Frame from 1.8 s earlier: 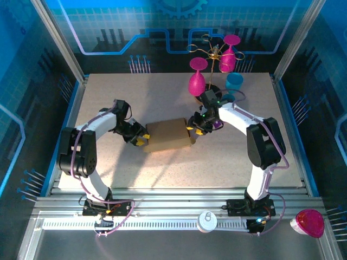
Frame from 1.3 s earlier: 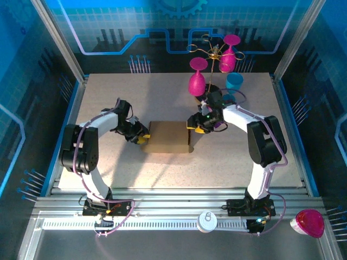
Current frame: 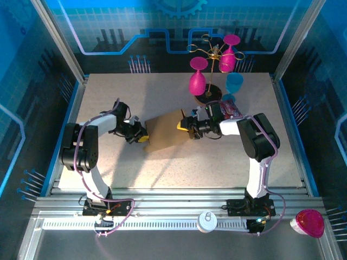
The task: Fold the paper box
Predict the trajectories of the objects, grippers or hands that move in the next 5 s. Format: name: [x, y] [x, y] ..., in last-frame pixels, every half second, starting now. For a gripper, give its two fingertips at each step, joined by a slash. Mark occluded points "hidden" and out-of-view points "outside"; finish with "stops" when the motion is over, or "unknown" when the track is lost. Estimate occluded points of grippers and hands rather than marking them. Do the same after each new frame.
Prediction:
brown cardboard box: [167, 131] [165, 128] [170, 120] [170, 120] [171, 119] [170, 122] [168, 123] [165, 127] [161, 132] [157, 133] [156, 132]
robot's left gripper: [147, 139]/[148, 138] [142, 137]/[148, 133] [137, 128]/[142, 116] [145, 131]/[146, 117] [151, 129]/[150, 116] [150, 132]/[148, 118] [157, 132]/[155, 119] [156, 133]/[155, 125] [147, 139]/[146, 131] [144, 143]/[143, 135] [143, 140]/[142, 133]
robot's right gripper: [178, 128]/[183, 134] [175, 126]/[178, 130] [181, 117]/[182, 125] [181, 116]/[182, 124] [183, 116]/[183, 124] [182, 118]/[182, 126] [180, 119]/[180, 127] [181, 119]/[182, 132] [197, 109]/[203, 122] [187, 120]/[192, 118] [178, 126]/[185, 121]

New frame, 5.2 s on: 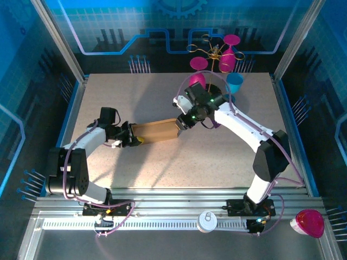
robot's right gripper: [179, 125]/[183, 121] [180, 124]/[181, 123] [180, 124]/[180, 124] [178, 124]/[178, 124] [178, 127]/[179, 127] [176, 128]/[179, 126] [175, 122]/[184, 124] [173, 118]/[180, 129] [172, 117]/[175, 126] [170, 116]/[174, 127] [171, 112]/[174, 127]

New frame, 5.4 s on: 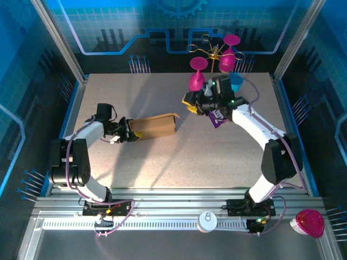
robot's right gripper: [183, 102]/[187, 107] [179, 115]/[184, 111] [177, 119]/[181, 116] [176, 119]/[179, 117] [177, 119]/[177, 119] [176, 118]/[176, 118] [174, 118]/[175, 118] [174, 120]/[174, 120] [175, 122]/[175, 122] [174, 121]/[175, 121] [169, 122]/[174, 122]

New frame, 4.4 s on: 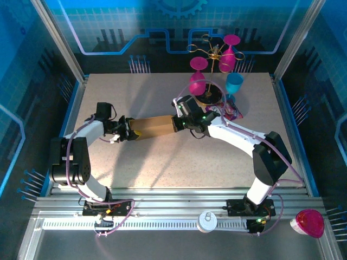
robot's right gripper: [175, 121]/[175, 121] [170, 122]/[173, 122] [174, 106]/[185, 113] [171, 104]/[173, 120] [174, 107]/[177, 120] [176, 102]/[182, 99] [173, 115]/[177, 111] [174, 113]/[176, 111] [174, 112]/[174, 112] stops

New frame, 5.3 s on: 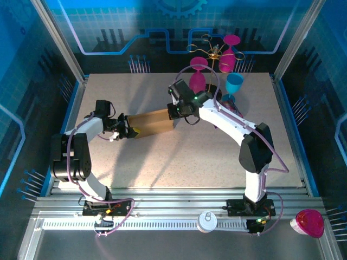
robot's left gripper: [140, 132]/[138, 125] [140, 131]/[138, 124] [137, 135]/[134, 124] [126, 132]/[124, 123] [123, 107]/[123, 107] [125, 121]/[127, 119] [124, 122]/[128, 121] [127, 121]/[129, 121] stops

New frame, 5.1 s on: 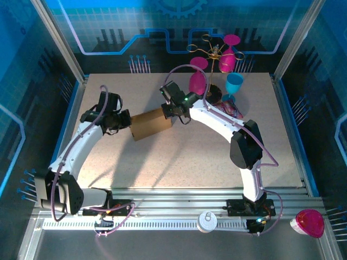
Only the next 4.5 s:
robot's left gripper: [128, 122]/[128, 122] [129, 127]/[129, 127] [128, 126]/[128, 126] [128, 126]/[128, 126] [128, 126]/[129, 126] [127, 127]/[130, 127] [122, 127]/[128, 119] [125, 128]/[127, 122] [129, 124]/[129, 123] [129, 125]/[129, 123]
robot's right gripper: [170, 110]/[170, 109] [170, 110]/[170, 110] [165, 114]/[175, 111] [172, 106]/[180, 118] [167, 105]/[170, 117] stops

